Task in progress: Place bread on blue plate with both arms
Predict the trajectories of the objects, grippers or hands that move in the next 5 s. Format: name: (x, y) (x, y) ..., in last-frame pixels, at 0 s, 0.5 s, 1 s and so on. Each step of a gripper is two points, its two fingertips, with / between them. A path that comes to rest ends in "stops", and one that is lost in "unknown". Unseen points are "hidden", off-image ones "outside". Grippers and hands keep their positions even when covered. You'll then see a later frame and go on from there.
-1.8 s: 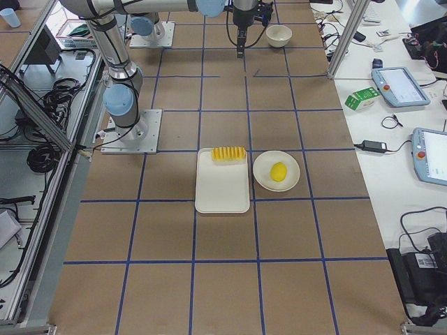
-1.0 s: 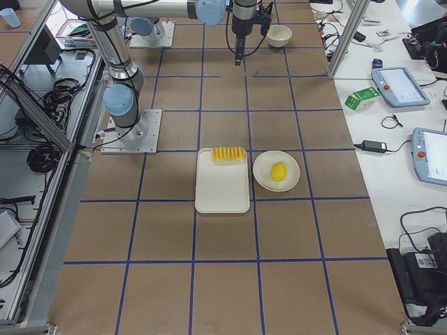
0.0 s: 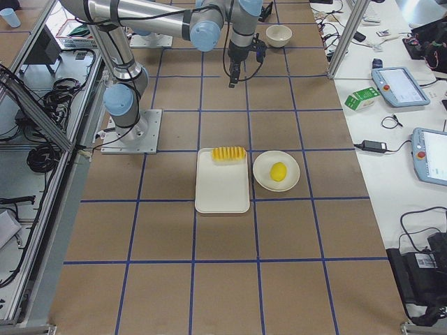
robot's right gripper: (232, 72)/(231, 87) (230, 92)/(229, 107) (231, 119)/(231, 135) (232, 127)/(231, 144) (232, 135)/(233, 151) (233, 142)/(235, 158) (233, 144)/(234, 161) (232, 146)/(233, 163) (231, 148)/(231, 162) (230, 153)/(230, 158) (236, 149)/(236, 151)

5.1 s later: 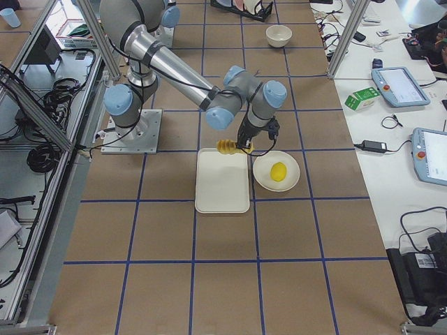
yellow ridged bread: (235, 147) (236, 133) (237, 120) (238, 106) (237, 92) (236, 89) stops
robot's right gripper: (238, 146)/(238, 148) (240, 140)/(240, 141) (242, 125)/(242, 126) (241, 106)/(241, 107) (240, 91)/(240, 93) (239, 88)/(239, 89) stops

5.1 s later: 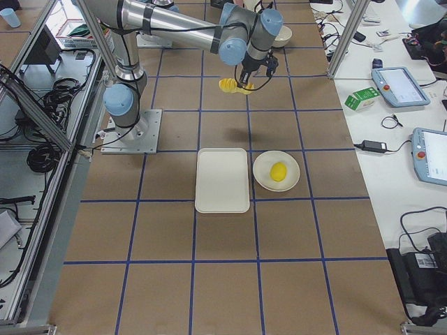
yellow ridged bread: (236, 86) (238, 83) (240, 79) (241, 76) (243, 71) (243, 66) (240, 65) (238, 64) (239, 72) stops
robot's left gripper: outside outside (228, 10)/(228, 10) (234, 47)/(234, 47) (236, 58)/(236, 58) (244, 41)/(244, 46) (237, 13)/(236, 22) outside outside outside outside
robot's right gripper: (239, 85)/(239, 87) (241, 81)/(241, 82) (243, 78)/(243, 79) (244, 75)/(244, 76) (245, 69)/(245, 70) (245, 62)/(245, 63) (242, 61)/(242, 62) (239, 63)/(239, 64) (237, 60)/(238, 69) (240, 56)/(241, 68) (246, 55)/(245, 68)

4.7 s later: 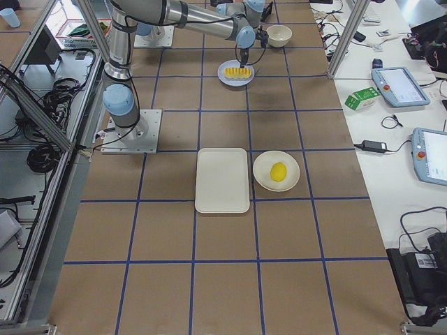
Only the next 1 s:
robot's right gripper: (242, 55)/(242, 67) (246, 54)/(244, 68) (238, 48)/(235, 62)

